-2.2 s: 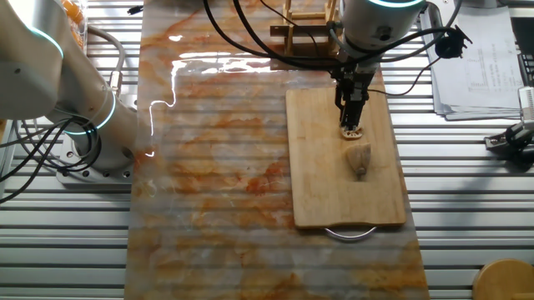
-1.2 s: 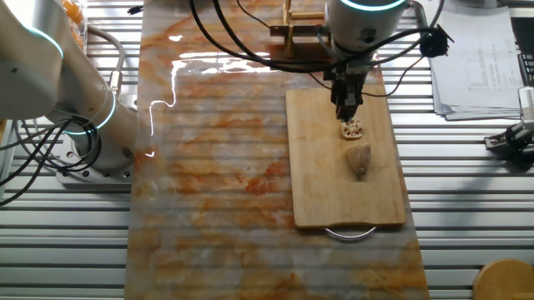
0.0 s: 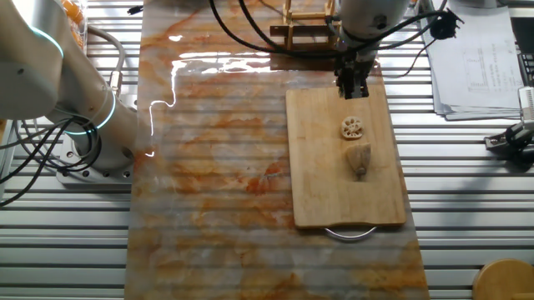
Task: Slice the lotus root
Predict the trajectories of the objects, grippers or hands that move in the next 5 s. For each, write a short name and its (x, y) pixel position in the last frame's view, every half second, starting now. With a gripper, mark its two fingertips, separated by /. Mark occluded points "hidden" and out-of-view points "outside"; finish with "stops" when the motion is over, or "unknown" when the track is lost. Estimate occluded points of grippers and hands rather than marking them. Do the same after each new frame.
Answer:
gripper: (344, 95)/(344, 95) (352, 89)/(352, 89) (366, 84)/(366, 84) (364, 84)/(364, 84) (366, 73)/(366, 73) (374, 54)/(374, 54) (379, 48)/(379, 48) (377, 46)/(377, 46) (364, 29)/(364, 29) (358, 26)/(358, 26) (355, 25)/(355, 25)

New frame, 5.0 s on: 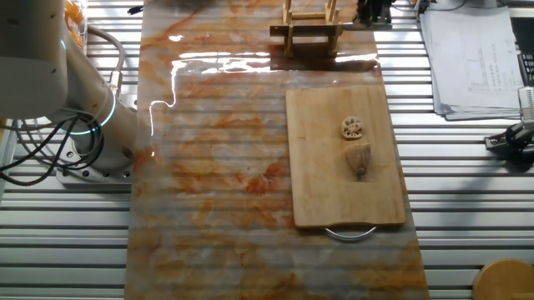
gripper: (355, 25)/(355, 25) (338, 20)/(339, 28) (332, 21)/(332, 28) (323, 24)/(324, 31) (322, 26)/(322, 34) (320, 30)/(320, 37) (318, 33)/(318, 40) (317, 35)/(317, 42) (316, 36)/(316, 43) (317, 37)/(317, 42) (319, 37)/(319, 37)

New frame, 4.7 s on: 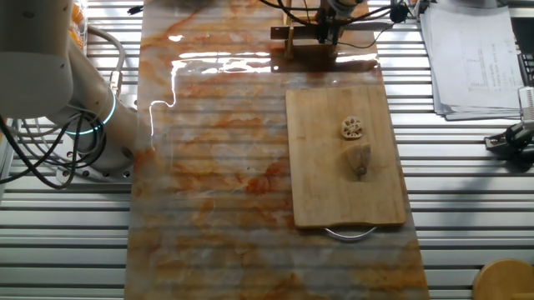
steel kitchen cleaver: (330, 30) (334, 24) (338, 6) (356, 15) (374, 23) (374, 24) (381, 47) (385, 100) (387, 122) (387, 125) (386, 129)
gripper: (317, 37)/(317, 40) (321, 33)/(321, 34) (326, 15)/(326, 16) (340, 18)/(340, 18) (361, 35)/(361, 36) (361, 37)/(362, 37) (368, 64)/(368, 65) (375, 112)/(375, 112) (374, 131)/(374, 132) (375, 131)/(375, 131) (376, 149)/(376, 150)

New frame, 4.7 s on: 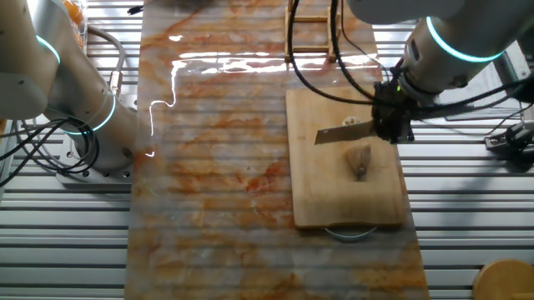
steel kitchen cleaver: (386, 126) (385, 131) (384, 136) (380, 138) (377, 139) (375, 140) stops
gripper: (375, 133)/(375, 133) (375, 149)/(375, 150) (374, 144)/(374, 145) (367, 147)/(368, 148) (364, 146)/(364, 147) (361, 147)/(361, 147) stops

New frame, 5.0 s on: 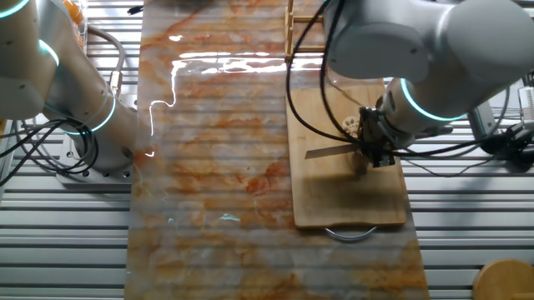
gripper: (360, 149)/(361, 150) (362, 150)/(362, 151) (364, 150)/(364, 150) (362, 150)/(363, 150) (362, 148)/(362, 149) (362, 148)/(362, 149) (369, 147)/(369, 147) (369, 148)/(369, 149) (349, 151)/(349, 152) (351, 152)/(351, 152) (366, 149)/(366, 150)

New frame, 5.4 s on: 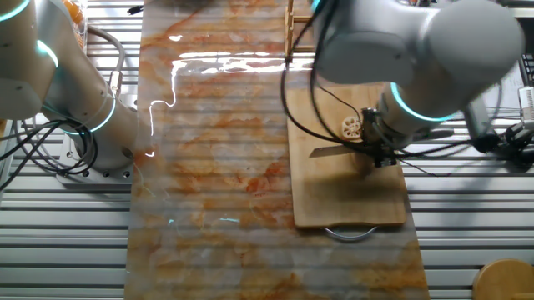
steel kitchen cleaver: (379, 144) (375, 145) (376, 145) (375, 145) (377, 145) (379, 144) (379, 140) (378, 135) (378, 133) (375, 135) (375, 137)
tapered lotus root chunk: (363, 159) (361, 160) (361, 160) (360, 160) (362, 160) (364, 159) (362, 155) (360, 150) stops
gripper: (366, 150)/(366, 151) (363, 151)/(364, 151) (365, 150)/(365, 151) (364, 151)/(364, 151) (363, 150)/(363, 151) (362, 149)/(362, 149) (362, 145)/(362, 145) (361, 140)/(361, 141) (360, 142)/(360, 142) (359, 141)/(359, 143) (358, 138)/(360, 146)

